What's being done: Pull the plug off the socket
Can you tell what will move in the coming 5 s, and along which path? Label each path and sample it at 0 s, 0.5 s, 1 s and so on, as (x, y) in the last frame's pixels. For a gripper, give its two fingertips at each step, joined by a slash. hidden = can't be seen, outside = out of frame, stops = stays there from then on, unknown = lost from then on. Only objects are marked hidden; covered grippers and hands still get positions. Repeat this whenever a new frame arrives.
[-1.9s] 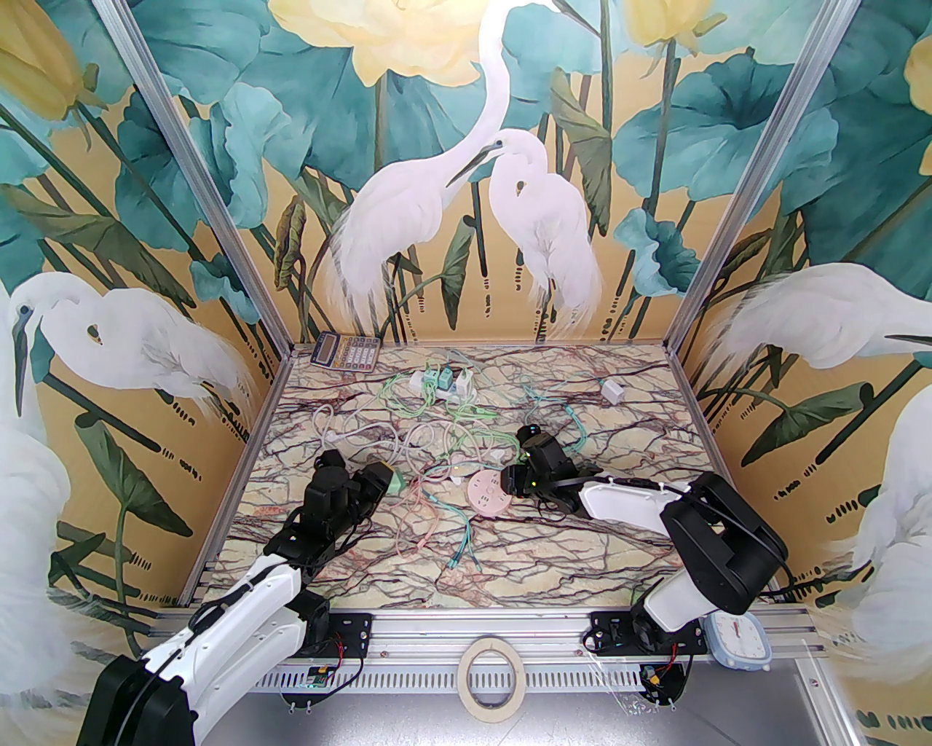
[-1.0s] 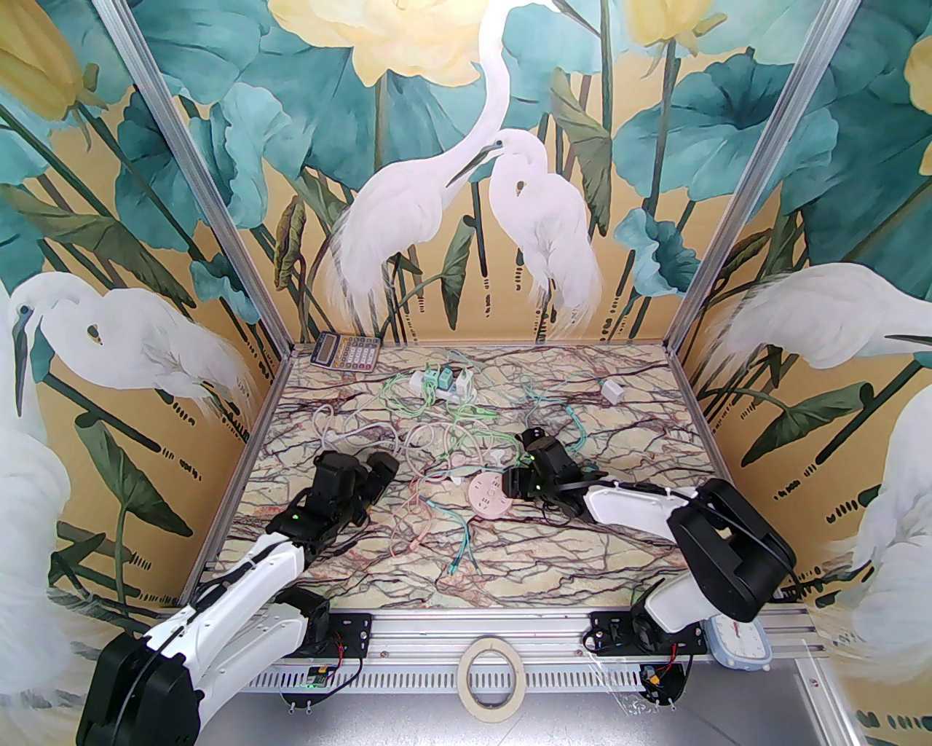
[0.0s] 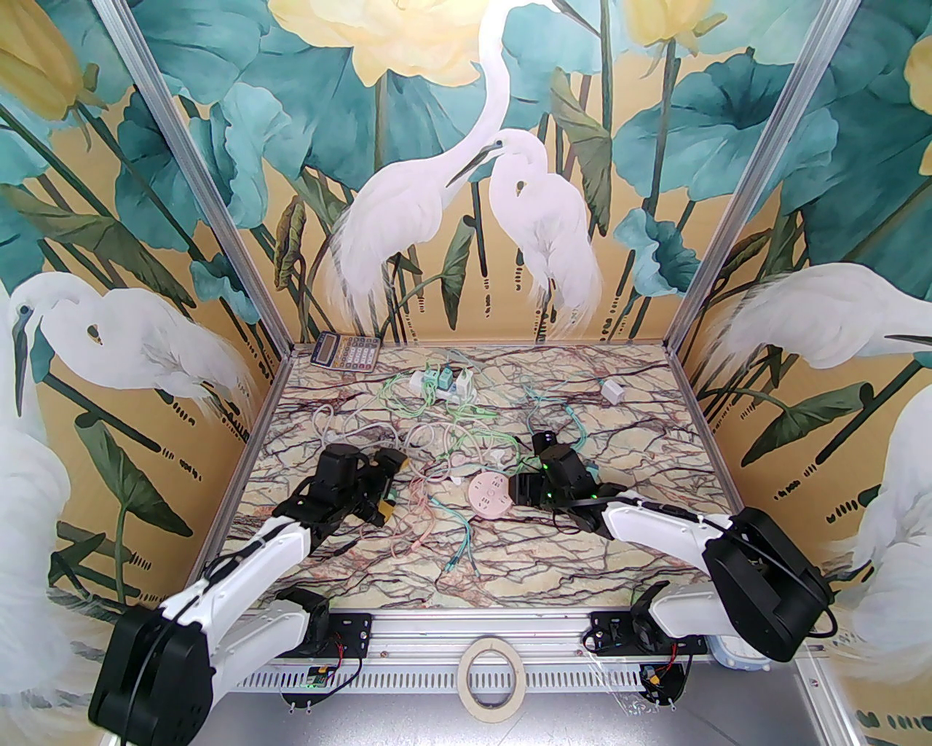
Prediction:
round pink socket: (491, 494) (491, 494) (491, 494) (491, 494) (491, 494) (491, 494) (491, 494) (491, 494) (492, 499) (498, 520) (498, 520)
white and blue power strip: (443, 388) (443, 388) (443, 388) (443, 388) (443, 388) (441, 386) (443, 387) (446, 388) (464, 402) (499, 427) (509, 429)
teal charger plug: (446, 377) (446, 377) (446, 377) (446, 377) (446, 377) (443, 376) (445, 377) (448, 377) (467, 392) (503, 414) (514, 416)
mint charger plug: (430, 380) (430, 380) (430, 380) (430, 380) (430, 380) (428, 378) (430, 378) (434, 379) (453, 394) (488, 416) (498, 417)
left gripper: (398, 468)/(382, 523) (398, 444)/(374, 500) (404, 444)/(394, 480) (409, 444)/(412, 462) (406, 440)/(409, 459) (407, 440)/(410, 459) (408, 441)/(411, 460) (409, 441)/(412, 460) (414, 441)/(417, 460) (436, 434)/(438, 453) (473, 412)/(475, 430)
right gripper: (511, 481)/(513, 501) (514, 481)/(515, 501) (481, 427)/(480, 445) (450, 377)/(447, 393) (453, 376)/(450, 390) (448, 373)/(445, 388) (449, 374)/(446, 389) (452, 377)/(449, 391) (474, 393)/(472, 408) (512, 414)/(511, 430) (524, 416)/(522, 432)

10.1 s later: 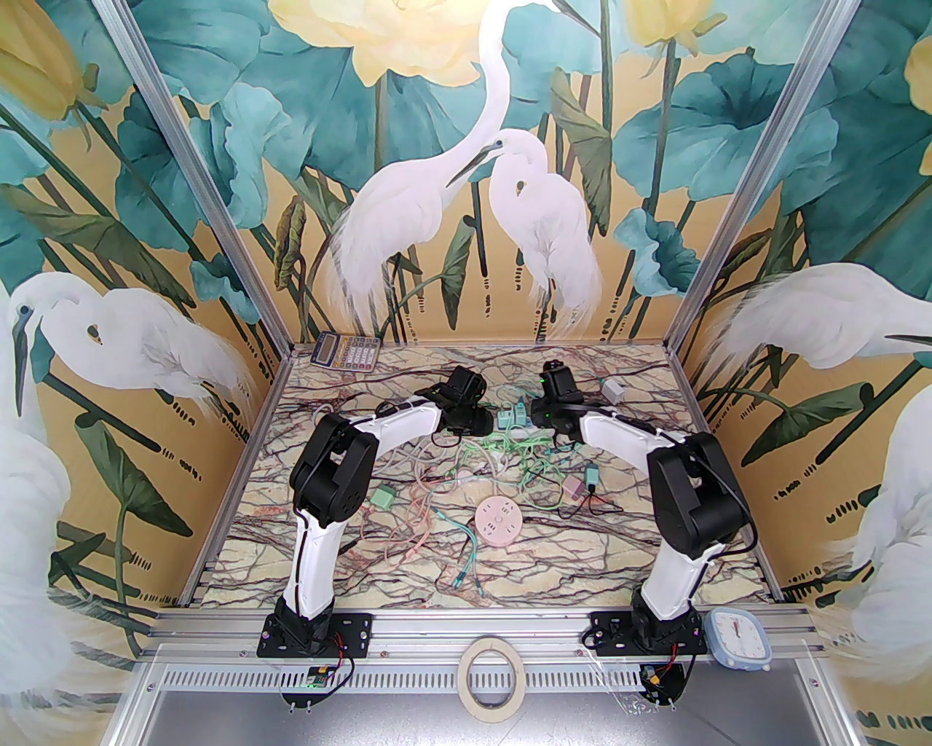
right gripper: (533, 406)/(532, 424) (522, 413)/(522, 429) (532, 411)/(530, 427) (525, 413)/(525, 429) (525, 412)/(525, 429) (530, 409)/(530, 427) (520, 412)/(521, 428) (546, 402)/(546, 418) (582, 401)/(582, 417) (612, 398)/(611, 414) (613, 391)/(611, 408)

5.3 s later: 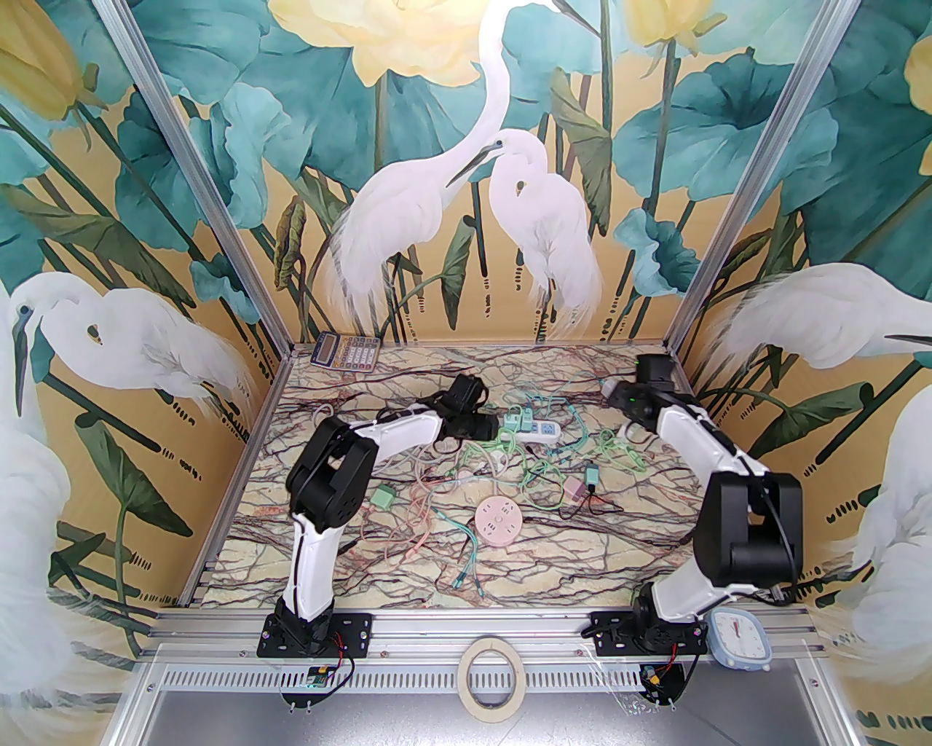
left gripper: (498, 420)/(497, 437) (491, 423)/(489, 441) (483, 427)/(481, 444) (479, 428)/(477, 445) (488, 417)/(486, 435) (488, 421)/(487, 439) (488, 423)/(486, 440) (488, 423)/(486, 440) (488, 423)/(486, 440) (484, 421)/(483, 438) (478, 418)/(476, 436)
right gripper: (613, 388)/(610, 405) (577, 395)/(575, 413) (541, 403)/(540, 422) (513, 409)/(513, 428) (514, 407)/(514, 426) (512, 404)/(512, 423) (511, 404)/(511, 423) (512, 404)/(511, 423) (515, 403)/(513, 422) (526, 403)/(525, 421) (545, 404)/(543, 421)

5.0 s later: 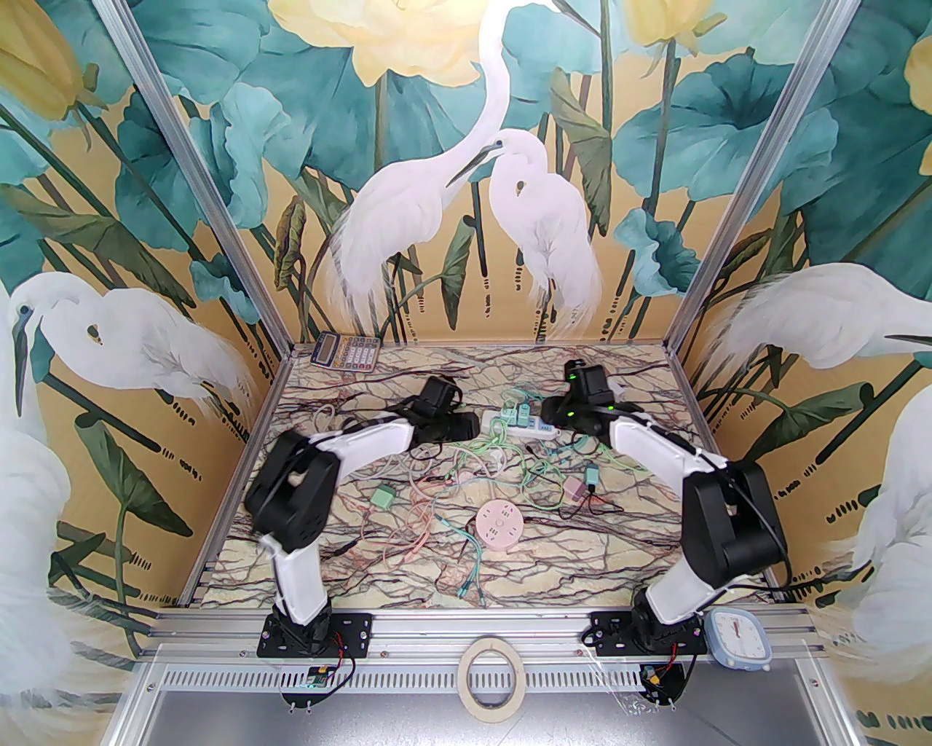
teal charger plug: (523, 414) (519, 414) (515, 415) (511, 416) stops
mint charger plug: (508, 417) (505, 417) (500, 417) stops
left gripper: (478, 418)/(476, 436) (503, 438)/(500, 457) (500, 433)/(497, 452) (489, 421)/(487, 439) (478, 410)/(477, 427) (479, 407)/(478, 423) stops
right gripper: (545, 404)/(543, 421) (546, 406)/(544, 424) (534, 412)/(535, 429) (519, 418)/(522, 435) (504, 424)/(509, 442) (501, 423)/(507, 439) (501, 419)/(508, 435) (498, 421)/(505, 437) (499, 431)/(506, 448) (505, 423)/(512, 440) (504, 417)/(512, 433)

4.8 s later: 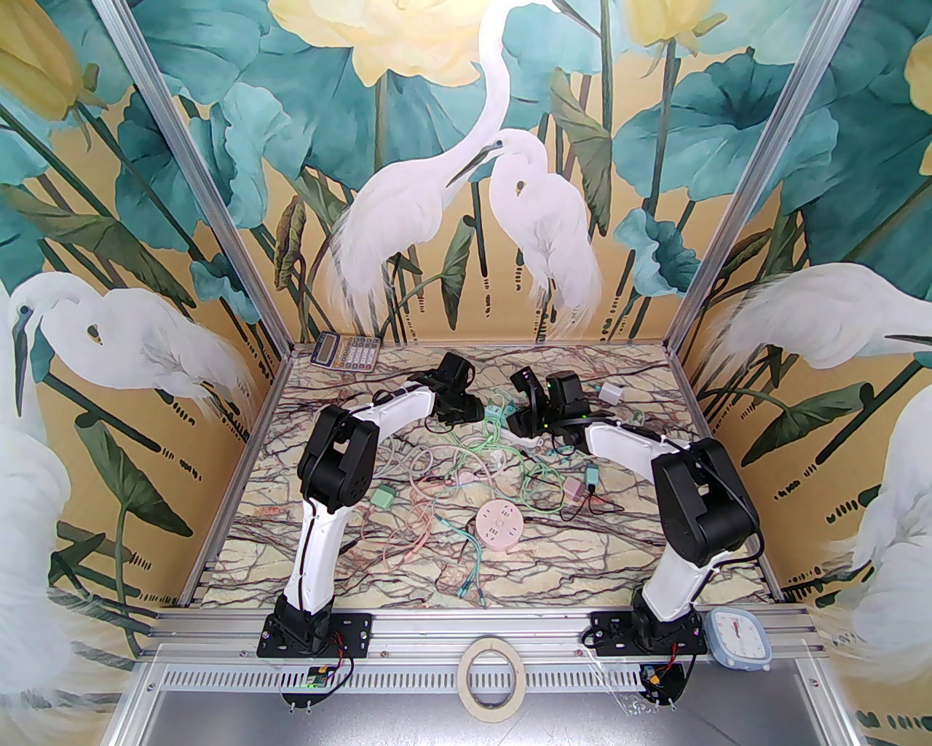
teal charger plug: (510, 414) (508, 412) hidden hidden hidden hidden hidden hidden (542, 389) stops
left gripper: (484, 405)/(482, 421) (484, 405)/(482, 421) (484, 405)/(482, 421) (484, 405)/(482, 420) (484, 405)/(482, 420) (484, 405)/(482, 420) (484, 405)/(482, 420) (482, 404)/(481, 420) (486, 402)/(485, 420) (503, 397)/(501, 416) (514, 395)/(511, 414)
right gripper: (508, 418)/(515, 434) (506, 413)/(515, 428) (504, 415)/(513, 429) (501, 417)/(509, 431) (500, 417)/(508, 430) (509, 401)/(517, 416) (518, 386)/(526, 402) (534, 384)/(539, 400) (534, 376)/(537, 393) (538, 381)/(537, 398) (552, 393)/(548, 412)

